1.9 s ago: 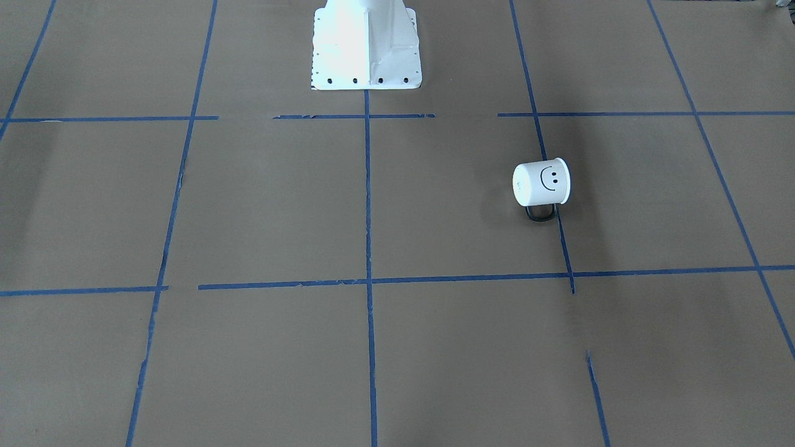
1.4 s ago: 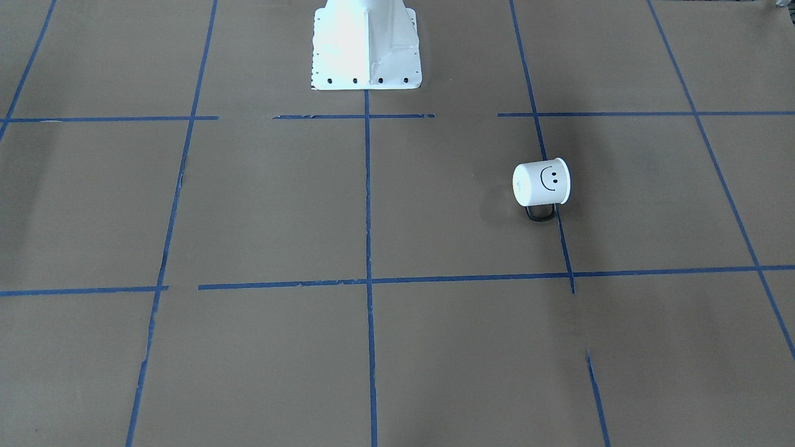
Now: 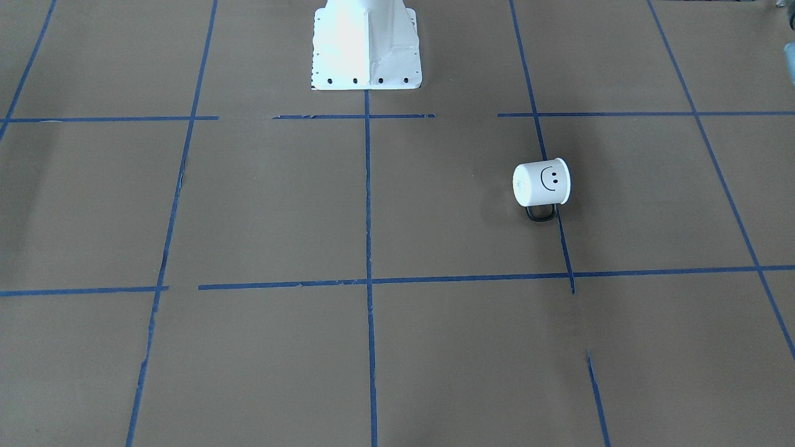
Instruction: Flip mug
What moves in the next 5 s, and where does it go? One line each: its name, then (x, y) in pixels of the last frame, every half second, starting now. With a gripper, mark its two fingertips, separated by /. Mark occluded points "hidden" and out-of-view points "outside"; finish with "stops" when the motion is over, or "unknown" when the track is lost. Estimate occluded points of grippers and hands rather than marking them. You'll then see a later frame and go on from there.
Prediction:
white smiley mug with black handle: (542, 185) (542, 185) (542, 185) (542, 185) (542, 185) (542, 185) (539, 184) (530, 179) (521, 174) (483, 179) (436, 184)
robot's left gripper: outside (735, 225)/(692, 215) (637, 202)/(614, 190) (606, 193)/(591, 178) (581, 185)/(569, 171) (562, 183)/(550, 170) (552, 182)/(542, 171) (540, 171)/(539, 169) (527, 157)/(526, 156) (473, 176)/(472, 176) (404, 184)/(402, 184)

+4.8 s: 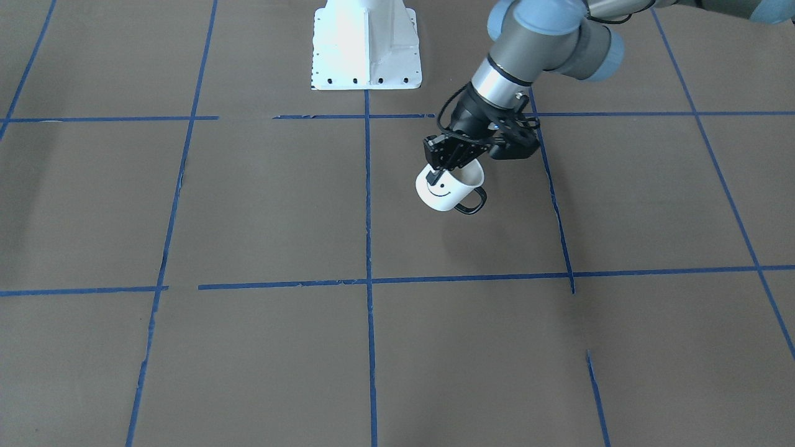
white smiley mug with black handle: (450, 186) (419, 182) (388, 178) (379, 178) (375, 179) stops
robot's left gripper: (432, 184)/(431, 185) (377, 187)/(375, 188) (362, 185)/(360, 185) (358, 187)/(356, 187) (357, 186)/(354, 187) (365, 176)/(339, 183) (390, 155)/(343, 159) (485, 172)/(433, 169) (682, 196)/(622, 187) outside outside

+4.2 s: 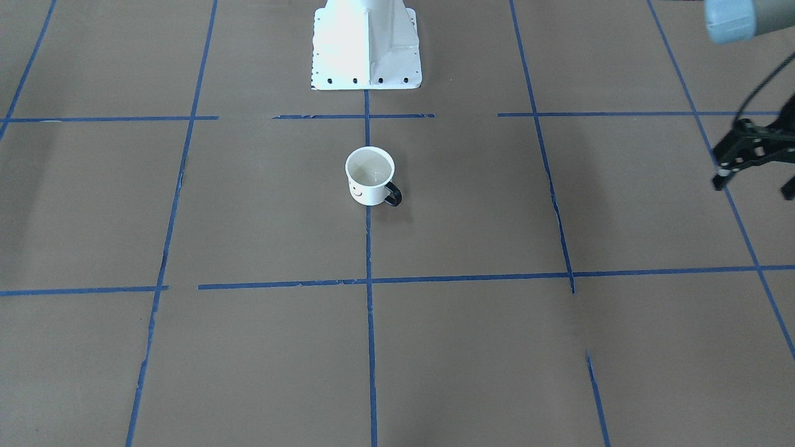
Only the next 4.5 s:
robot's left gripper: (781, 195)/(717, 186) outside outside outside outside stops

